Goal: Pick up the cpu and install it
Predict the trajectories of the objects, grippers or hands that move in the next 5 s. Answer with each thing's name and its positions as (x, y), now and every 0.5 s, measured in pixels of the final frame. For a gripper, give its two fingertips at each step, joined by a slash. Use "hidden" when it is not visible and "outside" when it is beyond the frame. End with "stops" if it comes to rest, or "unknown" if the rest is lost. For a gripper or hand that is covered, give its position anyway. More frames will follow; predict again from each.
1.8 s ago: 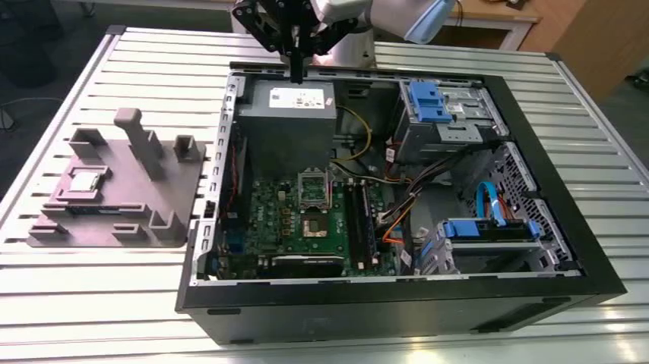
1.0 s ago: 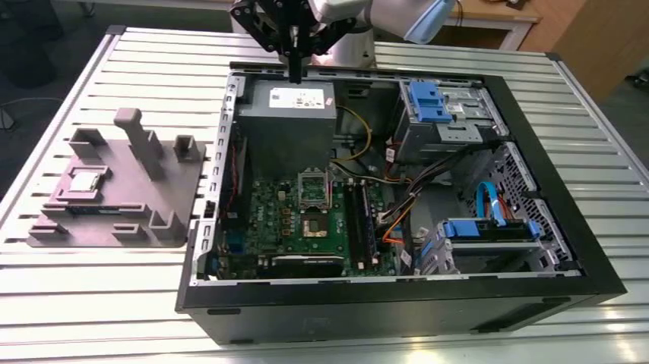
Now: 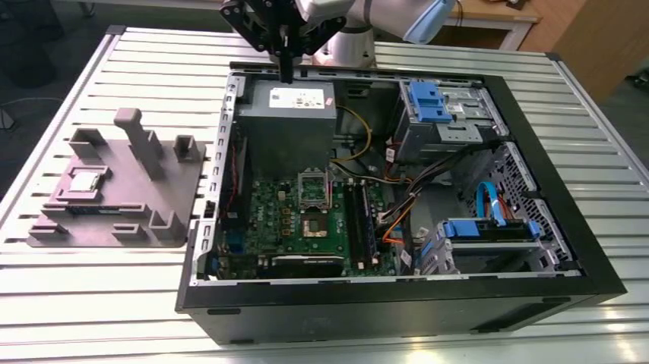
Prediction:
gripper: (289, 81)/(289, 81) (288, 81)/(288, 81) (287, 81)/(287, 81) (286, 81)/(286, 81) (281, 80)/(281, 80) (280, 80)/(279, 80) (278, 80)/(278, 80) stops

